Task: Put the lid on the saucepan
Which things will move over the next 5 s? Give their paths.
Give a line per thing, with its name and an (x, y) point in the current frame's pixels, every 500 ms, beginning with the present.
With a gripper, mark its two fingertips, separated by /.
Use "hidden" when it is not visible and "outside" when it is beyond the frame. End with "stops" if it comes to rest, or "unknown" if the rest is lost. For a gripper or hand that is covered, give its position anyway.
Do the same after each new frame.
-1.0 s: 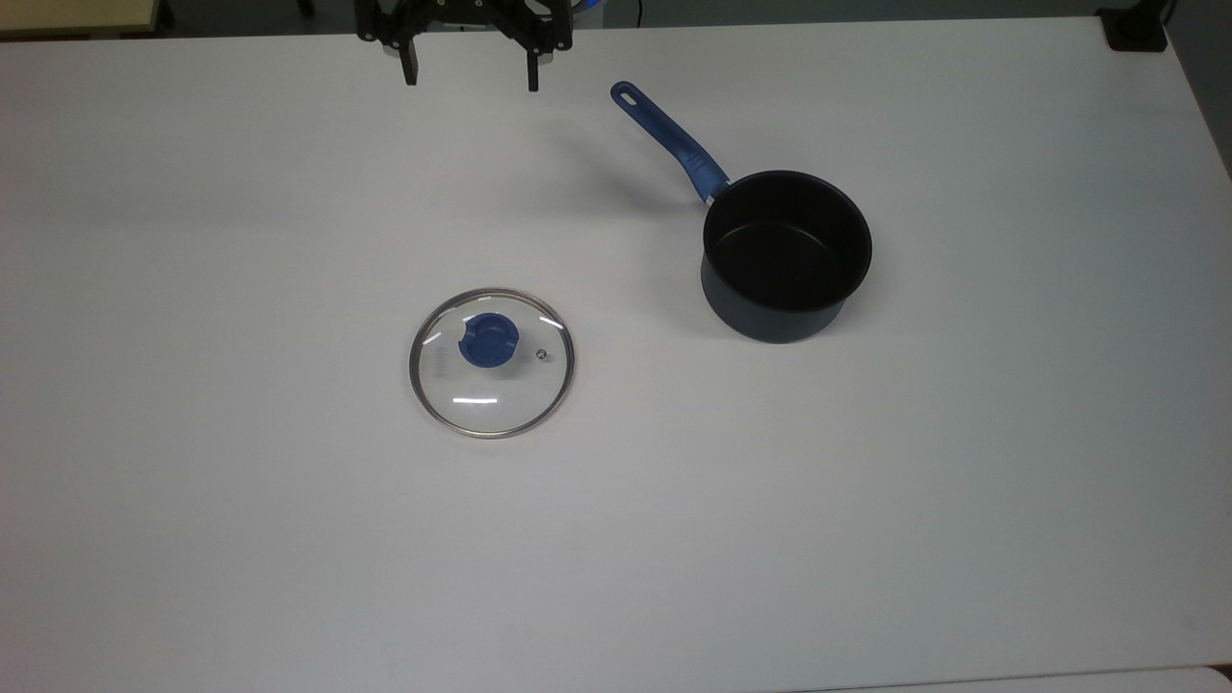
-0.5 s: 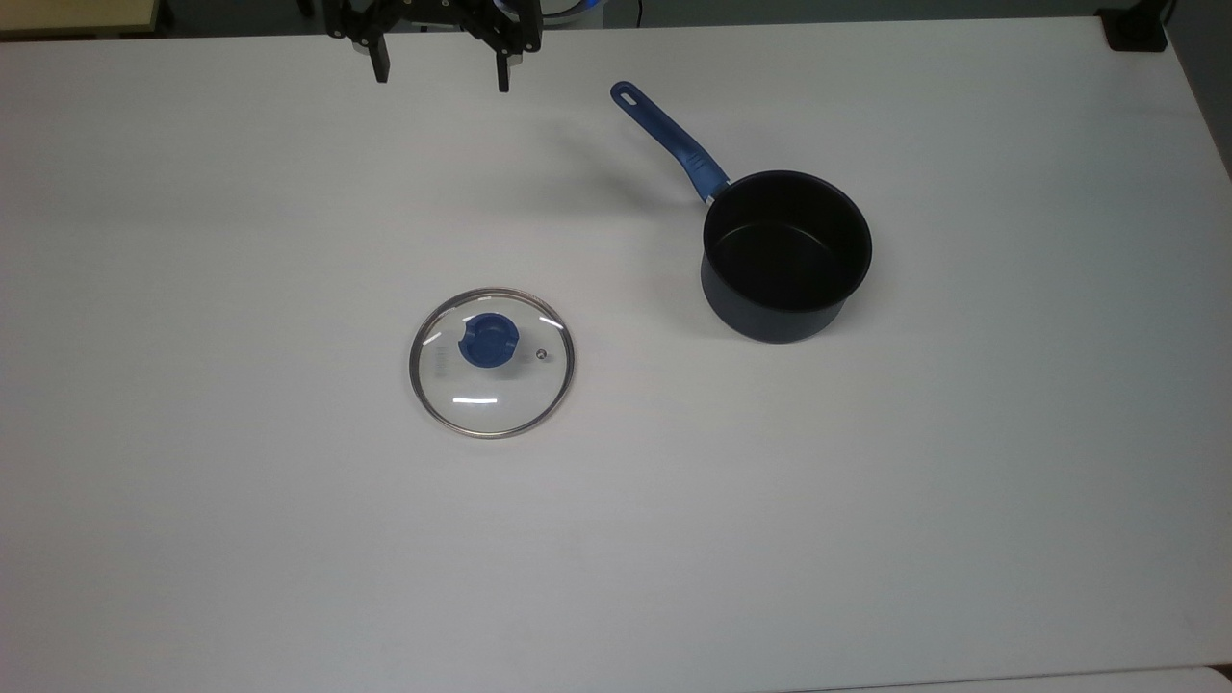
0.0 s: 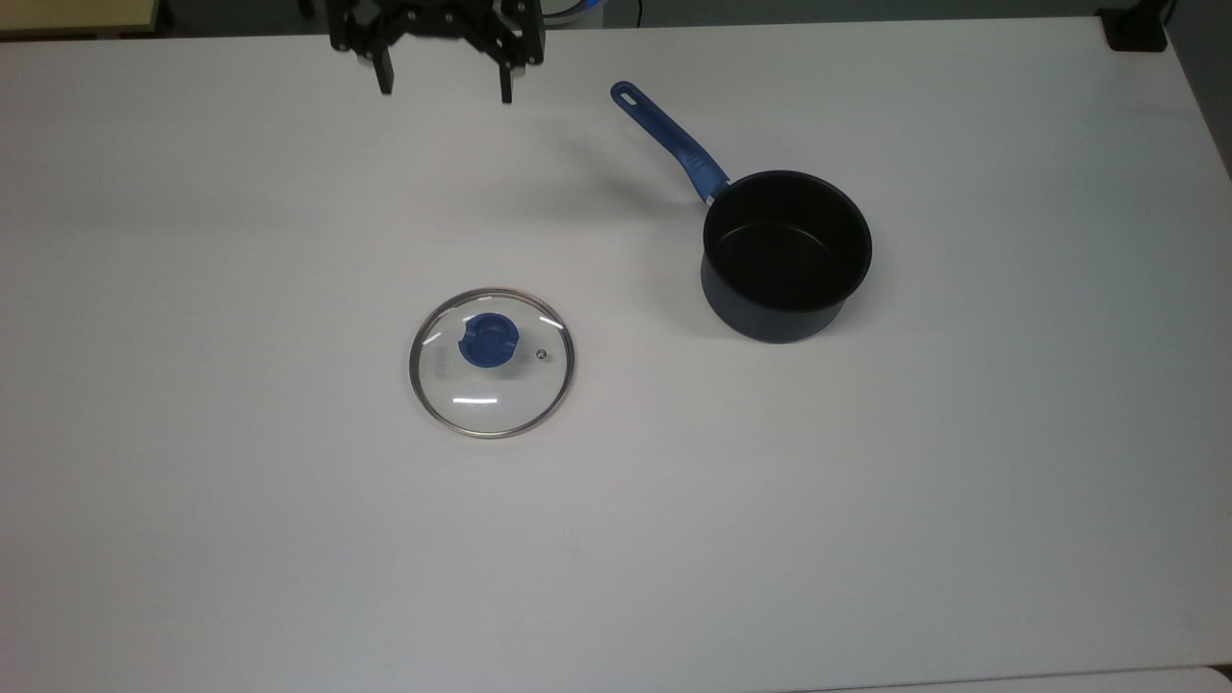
glass lid with blue knob: (491, 362) (491, 362) (491, 362) (491, 363) (493, 365) (549, 346) (718, 286) (803, 250) (805, 241) stops
gripper: (394, 89)/(503, 98) (412, 211)/(510, 223) (431, 288)/(518, 305) (445, 328)/(524, 348) (469, 343)/(520, 357) (506, 330)/(562, 340) (683, 268)/(744, 271) (790, 228)/(848, 226) (786, 224)/(841, 222) (769, 214)/(858, 211) (722, 141)/(819, 146)

